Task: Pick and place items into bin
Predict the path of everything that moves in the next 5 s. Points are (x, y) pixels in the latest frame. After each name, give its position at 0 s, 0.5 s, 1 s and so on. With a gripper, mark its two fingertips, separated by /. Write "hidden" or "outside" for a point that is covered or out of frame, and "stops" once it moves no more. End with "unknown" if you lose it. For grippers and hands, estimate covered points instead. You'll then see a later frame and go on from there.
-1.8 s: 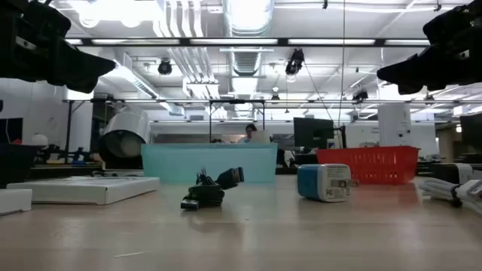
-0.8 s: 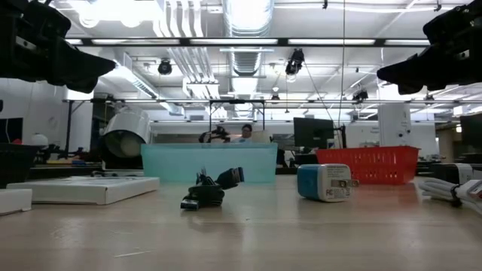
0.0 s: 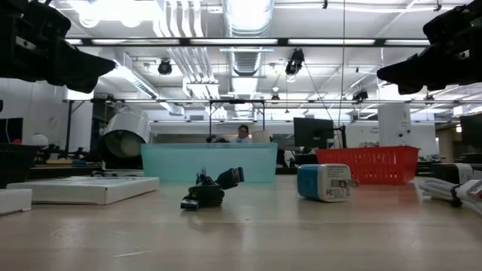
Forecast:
robot's right gripper: (378, 73)/(376, 74) (378, 73)/(376, 74) (378, 73)/(376, 74) (378, 73)/(376, 74) (378, 73)/(376, 74) (378, 73)/(376, 74) (378, 73)/(376, 74) (378, 73)/(376, 74) (378, 73)/(376, 74) (378, 73)/(376, 74) (377, 60)/(375, 62)

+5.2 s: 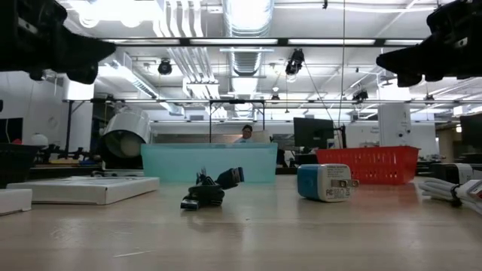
black and white charger: (452, 174) (452, 174) (452, 174) (452, 174) (452, 174) (452, 174) (452, 174) (451, 174) (451, 174) (451, 174) (434, 165)
robot's left gripper: (111, 45)/(111, 45) (118, 35)/(112, 30) (126, 33)/(117, 24) stops
robot's right gripper: (377, 58)/(375, 60) (377, 44)/(368, 52) (385, 9)/(368, 25) outside/(354, 21) (398, 58)/(381, 78) (470, 122)/(447, 129) (480, 165)/(453, 160) (469, 176)/(444, 169) (474, 190)/(446, 180) (466, 186)/(450, 180) (442, 169)/(428, 164)

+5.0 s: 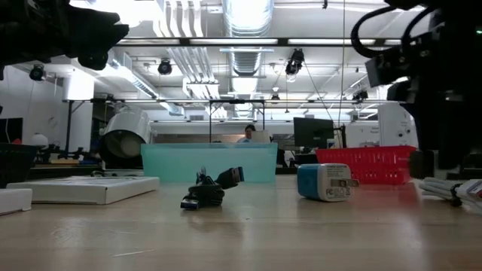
black and white charger: (434, 165) (397, 127) (389, 126) (383, 130) (382, 136) (380, 131) (392, 136) (395, 139) (395, 140) hidden hidden
robot's right gripper: (442, 169)/(428, 164) (401, 131)/(392, 126) (392, 129)/(385, 123) (385, 134)/(383, 128) (383, 139)/(385, 134) (378, 135)/(381, 131) (395, 140)/(400, 139) (390, 141)/(394, 140) (393, 145)/(398, 144) (391, 145)/(397, 143) (367, 127)/(373, 129)

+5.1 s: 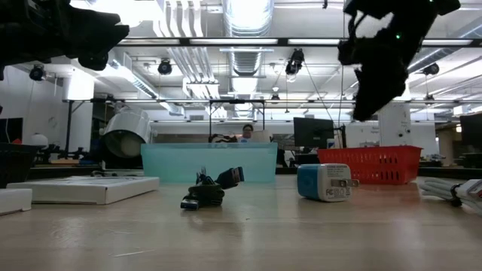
blue and white charger: (325, 182) (325, 182) (325, 182) (325, 182) (325, 182) (325, 182) (325, 182) (325, 182) (324, 182) (324, 177) (329, 163)
robot's right gripper: (353, 120)/(357, 122) (327, 74)/(323, 83) (336, 95)/(319, 104) (322, 129)/(295, 135) (340, 167)/(308, 167) (342, 172)/(313, 171) (336, 174)/(311, 173) (335, 177)/(309, 176) (335, 181)/(312, 179) (333, 180)/(313, 178) (333, 163)/(318, 161)

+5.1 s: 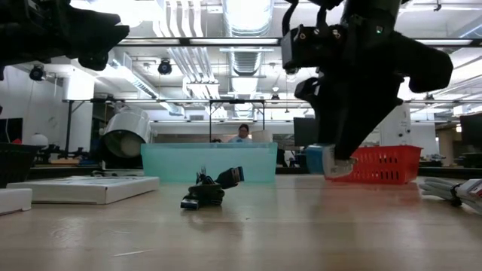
blue and white charger: (330, 160) (344, 123) (345, 120) (346, 132) (346, 135) hidden hidden hidden hidden hidden hidden
robot's right gripper: (337, 158)/(323, 155) (345, 116)/(337, 114) (344, 118)/(345, 117) (342, 134)/(350, 134) (341, 135)/(351, 137) (340, 135)/(352, 137) (327, 119)/(337, 125) (350, 68)/(335, 88) (462, 127)/(398, 134) outside/(422, 173) outside/(445, 199)

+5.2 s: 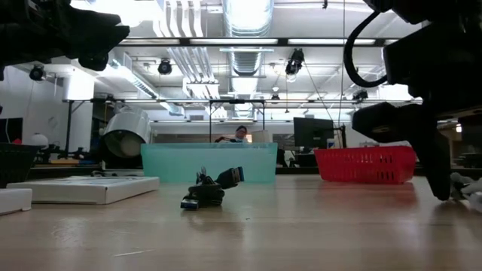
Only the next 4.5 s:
bundled white cable: (467, 192) (461, 196) (370, 160) (285, 114) (255, 108) (246, 109) (245, 114) (244, 110) (247, 109) (245, 130)
robot's right gripper: outside/(449, 204) (472, 204)/(465, 203) (380, 174)/(378, 174) (289, 126)/(288, 126) (257, 117)/(258, 116) (248, 117)/(248, 117) (246, 120)/(246, 120) (245, 119)/(246, 119) (249, 117)/(249, 117) (246, 134)/(246, 134)

